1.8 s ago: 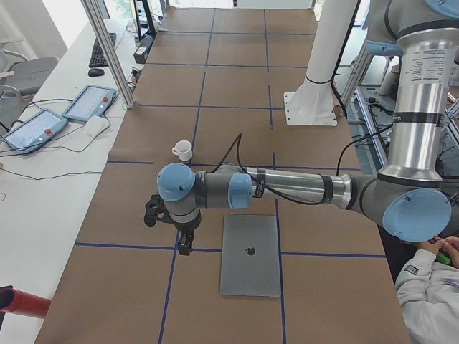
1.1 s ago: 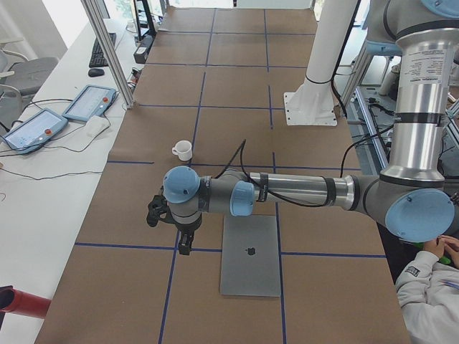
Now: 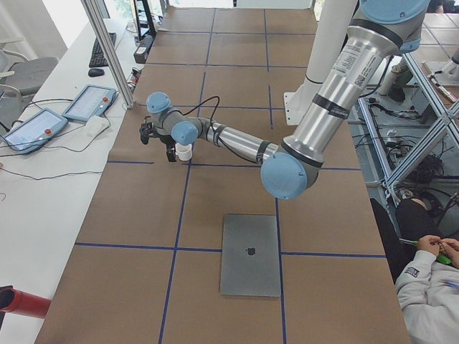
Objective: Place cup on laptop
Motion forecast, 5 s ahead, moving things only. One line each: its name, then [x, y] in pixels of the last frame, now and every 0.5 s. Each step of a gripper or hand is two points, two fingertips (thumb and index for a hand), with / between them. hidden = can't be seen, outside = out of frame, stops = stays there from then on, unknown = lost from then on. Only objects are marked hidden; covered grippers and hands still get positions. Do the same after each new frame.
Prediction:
white cup: [183, 150] [183, 150] [183, 150] [182, 150] [179, 150] [203, 180] [228, 211] [247, 236] [249, 243] stops
human hand on the left: [438, 244]/[440, 239] [437, 243]/[438, 237] [437, 242]/[436, 236] [438, 242]/[436, 236] [442, 245]/[442, 239] [436, 244]/[436, 238] [430, 242]/[431, 236] [425, 241]/[428, 235] [425, 240]/[428, 236] [427, 241]/[429, 236] [429, 242]/[431, 237]
human hand on the right: [442, 244]/[441, 239] [442, 244]/[440, 239] [443, 243]/[441, 237] [444, 242]/[442, 236] [444, 242]/[443, 238] [439, 242]/[437, 237] [434, 242]/[431, 236] [430, 242]/[426, 235] [430, 246]/[429, 237] [431, 248]/[431, 238] [433, 248]/[432, 239]
robot's left gripper: [174, 162]/[174, 145] [167, 155]/[167, 141] [172, 158]/[173, 145] [173, 157]/[174, 151] [168, 153]/[168, 151] [181, 174]/[181, 171] [213, 217]/[214, 214] [234, 242]/[234, 238] [236, 249]/[236, 245] stops

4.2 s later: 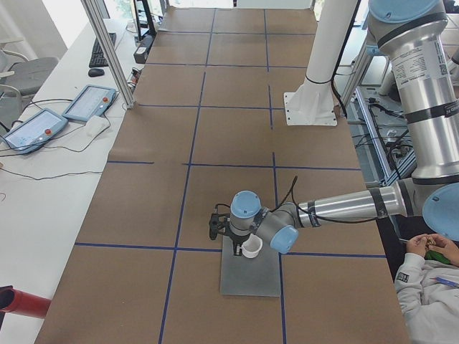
human hand on the left: [425, 240]/[428, 236] [428, 241]/[430, 237] [430, 243]/[432, 237] [432, 244]/[434, 238] [432, 245]/[434, 242] [435, 245]/[436, 241] [434, 245]/[436, 240] [432, 247]/[433, 239] [433, 249]/[432, 242] [434, 250]/[431, 244] [435, 251]/[431, 246]
human hand on the right: [430, 247]/[430, 238] [432, 248]/[431, 239] [433, 248]/[433, 239] [435, 248]/[434, 240] [437, 245]/[433, 239] [438, 247]/[433, 239] [438, 247]/[432, 239] [437, 245]/[431, 239] [438, 247]/[433, 241] [439, 249]/[434, 243] [440, 250]/[436, 245]
robot's left gripper: [236, 249]/[236, 245] [235, 250]/[235, 246] [234, 248]/[234, 245] [234, 253]/[235, 240] [231, 252]/[234, 229] [218, 266]/[223, 239] [209, 262]/[214, 235] [216, 265]/[219, 237] [213, 264]/[218, 236] [207, 261]/[213, 234] [202, 259]/[208, 232]

